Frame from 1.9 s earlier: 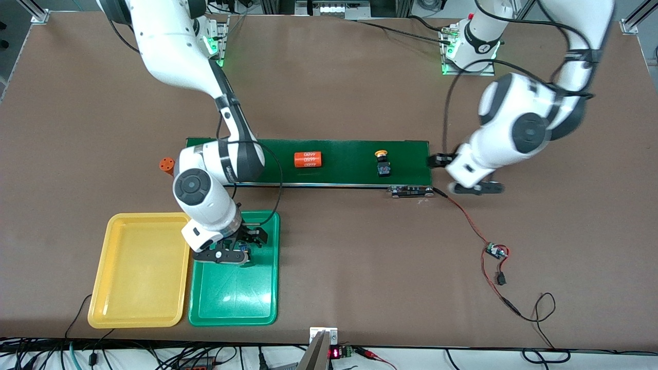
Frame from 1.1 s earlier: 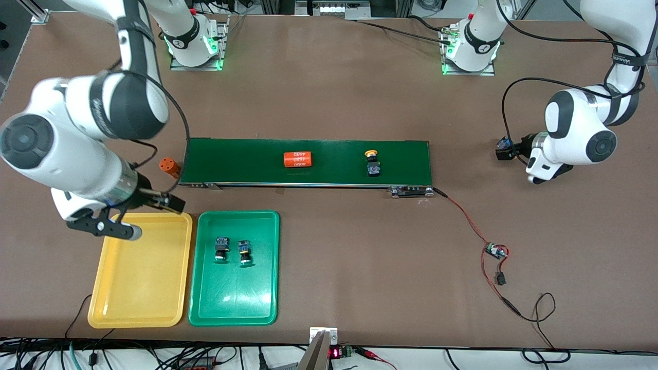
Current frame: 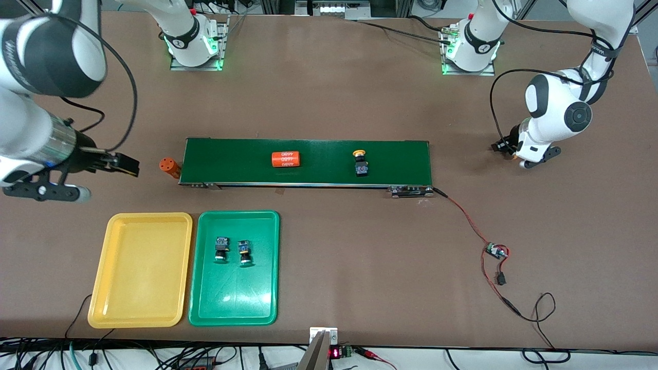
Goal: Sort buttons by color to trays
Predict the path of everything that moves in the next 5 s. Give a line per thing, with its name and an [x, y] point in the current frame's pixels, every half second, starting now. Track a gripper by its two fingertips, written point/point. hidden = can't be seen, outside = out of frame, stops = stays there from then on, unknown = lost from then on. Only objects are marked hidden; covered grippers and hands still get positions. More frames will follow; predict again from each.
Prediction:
orange cylinder: [286, 159] [280, 159] [274, 159] [268, 159] [262, 158] [256, 158] [250, 158] [245, 158] [238, 158] [231, 158] [225, 158]
yellow push button: [361, 162] [355, 162] [349, 162] [343, 162] [337, 162] [331, 162] [325, 162] [319, 161] [312, 161] [305, 161] [299, 161]
yellow push button: [507, 148] [508, 158] [491, 163] [448, 162] [406, 161] [399, 160] [393, 160] [387, 160] [381, 160] [374, 160] [367, 160]
robot's left gripper: [493, 147]/[506, 141] [501, 149]/[509, 145] [472, 157]/[482, 156] [414, 149]/[424, 150] [399, 150]/[413, 151] [424, 153]/[453, 153] [497, 145]/[535, 150] [546, 128]/[587, 131] [544, 124]/[586, 128] [536, 117]/[578, 123] [528, 112]/[570, 119]
robot's right gripper: [97, 169]/[136, 173] [93, 171]/[134, 172] [75, 161]/[114, 162] [81, 160]/[120, 161] [83, 163]/[122, 164] [79, 162]/[118, 163] [81, 162]/[120, 162] [82, 162]/[121, 163] [90, 164]/[128, 164] [118, 171]/[154, 169] [162, 177]/[196, 173]

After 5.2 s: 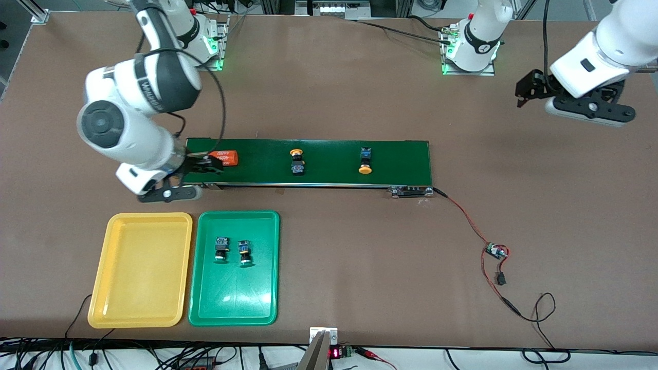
orange cylinder: [223, 158] hidden [210, 157] [204, 157] [199, 157] hidden hidden [180, 154] [170, 146] [157, 135] [141, 129]
yellow push button: [297, 161] [291, 161] [285, 161] hidden hidden [249, 181] [191, 214] [163, 242] [164, 248] stops
yellow push button: [365, 160] [358, 160] [352, 160] [346, 160] [341, 160] [333, 160] [327, 160] [321, 160] [315, 160] [310, 160] [304, 160]
robot's left gripper: [520, 105]/[561, 113] [513, 83]/[557, 93] [557, 88]/[603, 93] [540, 100]/[582, 108] [534, 120]/[574, 127] [535, 120]/[575, 128] [538, 121]/[578, 128] stops
robot's right gripper: [181, 175]/[214, 172] [236, 160]/[267, 160] [264, 160]/[293, 159] [261, 166]/[290, 167] [266, 170]/[279, 171] [242, 190]/[255, 192] [178, 225]/[191, 228] [154, 249]/[168, 249] [150, 255]/[176, 254] [152, 233]/[184, 231] [175, 205]/[207, 205]

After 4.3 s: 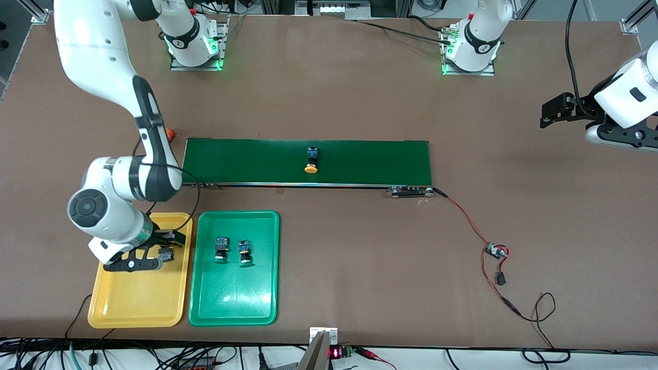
orange cylinder: [162, 138] [146, 131] [131, 124] [115, 117] [108, 114] [101, 112] stops
yellow push button: [311, 160] [306, 160] [300, 160] [294, 159] hidden hidden hidden hidden [223, 204] [160, 225] [127, 238]
robot's right gripper: [148, 244]/[178, 243] [168, 215]/[200, 214] [187, 181]/[218, 183] [218, 160]/[248, 162] [250, 148]/[280, 152] [271, 155]/[298, 160] [273, 160]/[293, 164] [278, 169]/[288, 172] [215, 206]/[225, 209] [147, 232]/[157, 231] [126, 240]/[136, 238]

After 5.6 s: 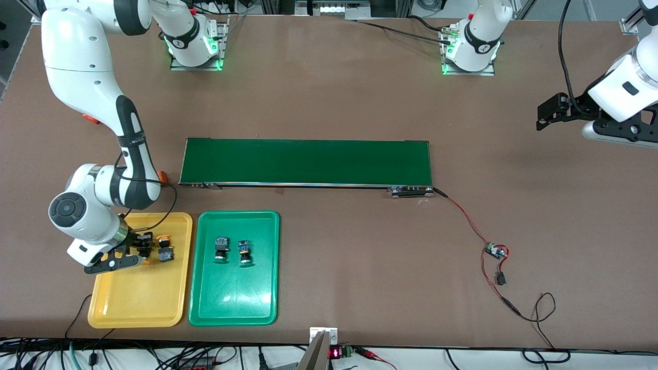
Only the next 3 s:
robot's right gripper: [128, 251]/[148, 247] [110, 237]/[141, 232] [92, 197]/[126, 195] [33, 157]/[73, 161] [18, 145]/[58, 149] [26, 136]/[67, 139] [22, 124]/[64, 127]

